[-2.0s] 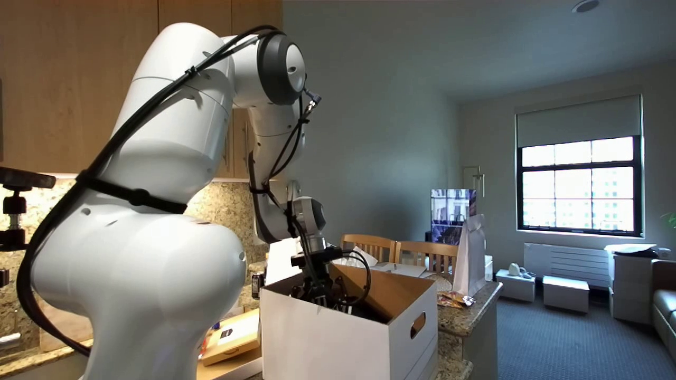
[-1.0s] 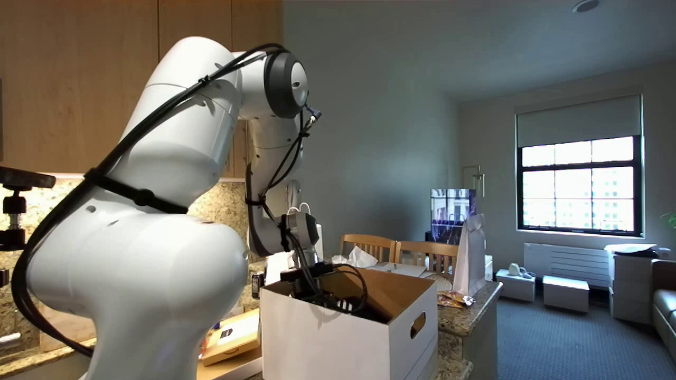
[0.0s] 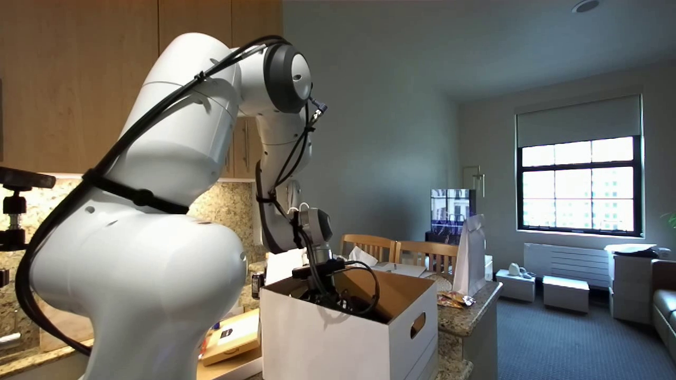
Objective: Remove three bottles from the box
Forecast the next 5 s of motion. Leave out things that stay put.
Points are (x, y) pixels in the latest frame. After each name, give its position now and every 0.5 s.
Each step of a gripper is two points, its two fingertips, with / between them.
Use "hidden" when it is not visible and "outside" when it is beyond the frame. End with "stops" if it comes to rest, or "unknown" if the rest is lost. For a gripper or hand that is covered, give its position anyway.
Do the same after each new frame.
gripper: (346, 333)/(314, 340) (359, 339)/(325, 344) (364, 342)/(330, 344) (368, 343)/(334, 346) (373, 342)/(338, 348) (378, 340)/(343, 349) (387, 338)/(351, 351) (400, 324)/(367, 344) (392, 329)/(361, 345) (372, 336)/(344, 350) (368, 334)/(340, 349)

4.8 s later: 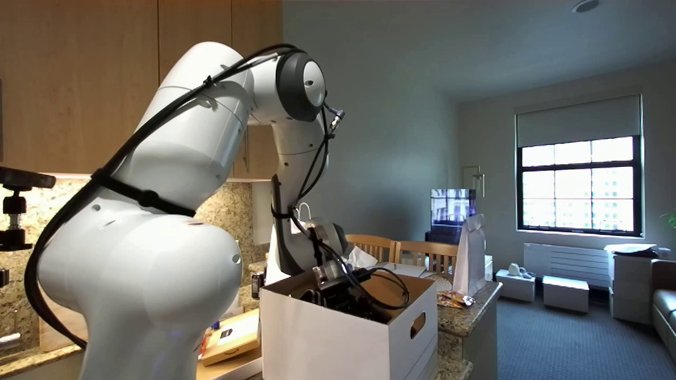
gripper: (368, 335)/(340, 349) (367, 332)/(339, 347) (372, 334)/(342, 349) (374, 335)/(344, 349) (367, 333)/(337, 347) (355, 327)/(325, 342) (348, 324)/(318, 337) (338, 325)/(308, 337) (325, 330)/(295, 337) (323, 328)/(292, 335) (321, 329)/(290, 334)

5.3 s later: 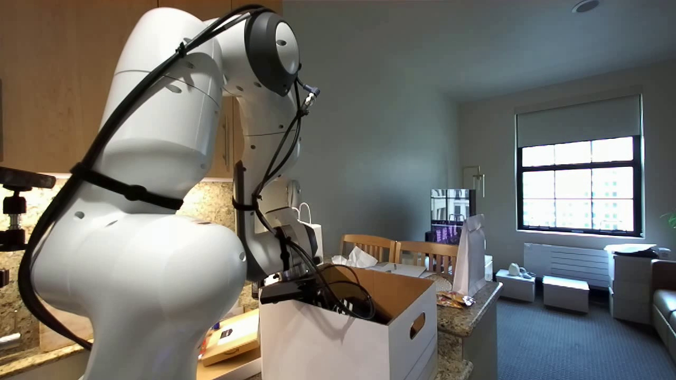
gripper: (321, 329)/(290, 334) (320, 328)/(289, 332) (337, 304)/(306, 308) (354, 294)/(323, 297) (350, 326)/(318, 323) (352, 335)/(319, 331) (351, 338)/(319, 333) (346, 335)/(314, 331) (339, 330)/(307, 326) stops

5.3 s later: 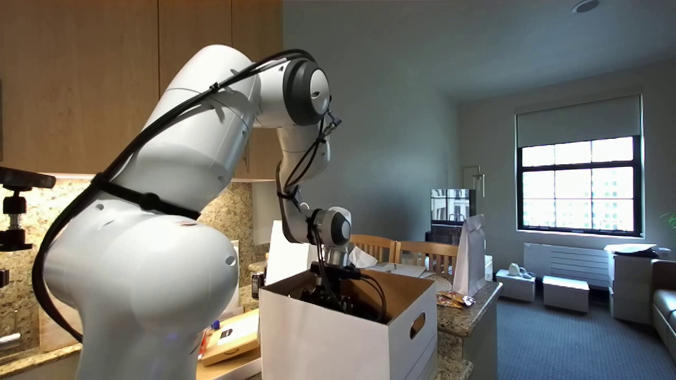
clear plastic bottle with blue cap: hidden hidden hidden hidden hidden hidden hidden hidden (326, 292) (335, 233) (337, 217)
black garment with white stripes: (344, 321) (344, 321) (344, 321) (344, 321) (344, 321) (344, 321) (345, 318) (346, 315) (347, 309) (350, 288) (357, 282)
gripper: (337, 335)/(306, 330) (339, 347)/(308, 342) (340, 354)/(310, 347) (342, 359)/(312, 351) (342, 363)/(315, 356) (340, 365)/(321, 360) (338, 364)/(320, 359) (331, 350)/(311, 346) (336, 303)/(317, 302) (348, 245)/(328, 248) (348, 225)/(330, 229)

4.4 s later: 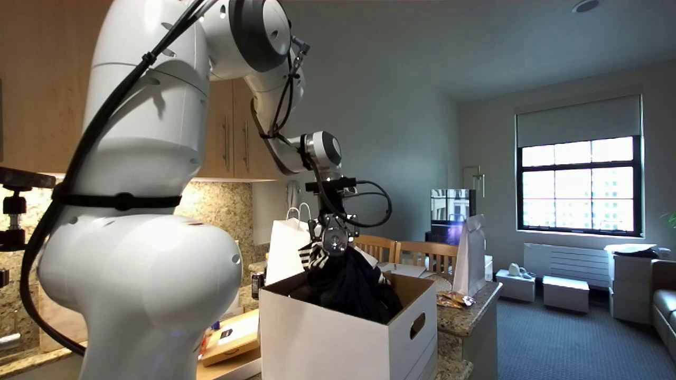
clear plastic bottle with blue cap: (335, 236) (337, 221) (338, 207) (340, 209) (339, 212) (333, 216) (326, 221) (311, 229) (279, 246) (253, 266) (250, 296)
black garment with white stripes: (349, 289) (355, 284) (361, 279) (362, 279) (361, 282) (358, 292) (356, 302) (354, 308) stops
gripper: (347, 254)/(328, 256) (347, 227)/(329, 231) (352, 221)/(333, 225) (354, 222)/(336, 226) (357, 221)/(333, 227) (357, 218)/(338, 223) (352, 218)/(334, 223) (317, 218)/(300, 224) (267, 232)/(250, 238) (257, 253)/(241, 260) (262, 289)/(249, 297)

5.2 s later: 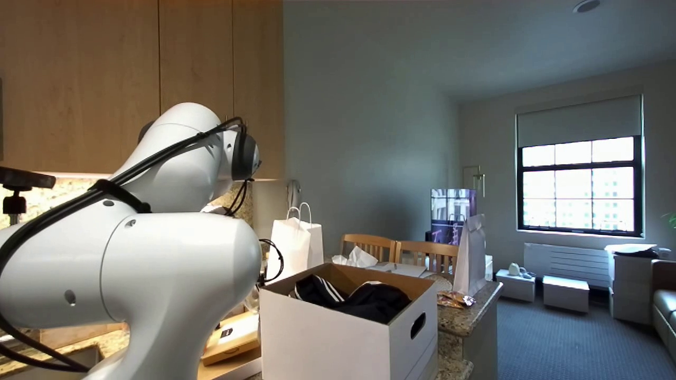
clear plastic bottle with blue cap: (248, 307) (247, 305) (251, 305) (252, 302) (255, 308) (261, 319) (259, 328) (258, 337) (257, 344) stops
gripper: (259, 292)/(246, 301) (261, 289)/(249, 298) (268, 291)/(255, 301) (266, 295)/(252, 305) (267, 298)/(252, 308) (272, 306)/(256, 315) (271, 314)/(255, 323) (274, 310)/(248, 323) (273, 310)/(247, 323) (271, 303)/(245, 316) (268, 271)/(242, 281)

